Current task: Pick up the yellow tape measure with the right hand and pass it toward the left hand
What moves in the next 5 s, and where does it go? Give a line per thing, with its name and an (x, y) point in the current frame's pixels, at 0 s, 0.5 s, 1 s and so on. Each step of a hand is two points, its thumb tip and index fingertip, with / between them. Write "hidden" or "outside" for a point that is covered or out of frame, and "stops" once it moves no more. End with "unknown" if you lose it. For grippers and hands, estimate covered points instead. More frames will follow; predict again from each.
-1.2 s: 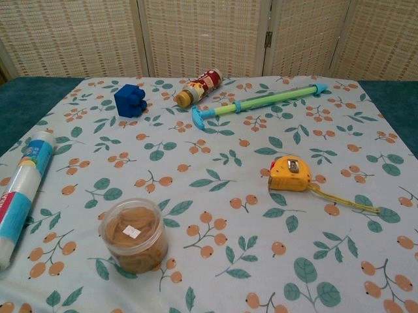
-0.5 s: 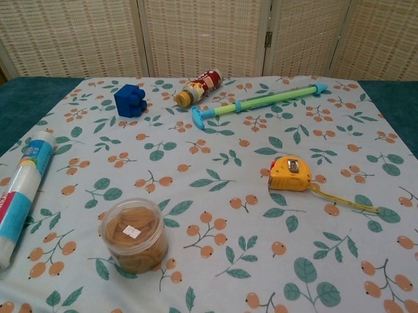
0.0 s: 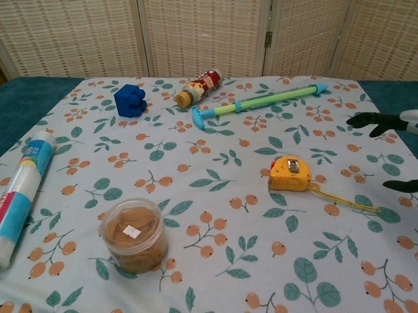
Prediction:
yellow tape measure: (290, 174) (290, 174) (290, 174) (277, 165) (253, 148) (204, 119) (188, 121) (188, 123) (189, 126) stops
left robot hand: outside outside outside outside outside (133, 102)/(150, 10) (180, 114)/(198, 27) (179, 116)/(196, 32) (172, 111)/(188, 39) (164, 94)/(177, 61) (161, 93)/(162, 88)
right robot hand: (384, 185)/(347, 122) (318, 191)/(287, 141) (300, 190)/(274, 154) (284, 180)/(265, 147) (257, 163)/(245, 129) (205, 136)/(201, 97) (188, 138)/(185, 97) (188, 141)/(184, 99) (190, 144)/(186, 103) (192, 144)/(187, 103) (194, 144)/(191, 104)

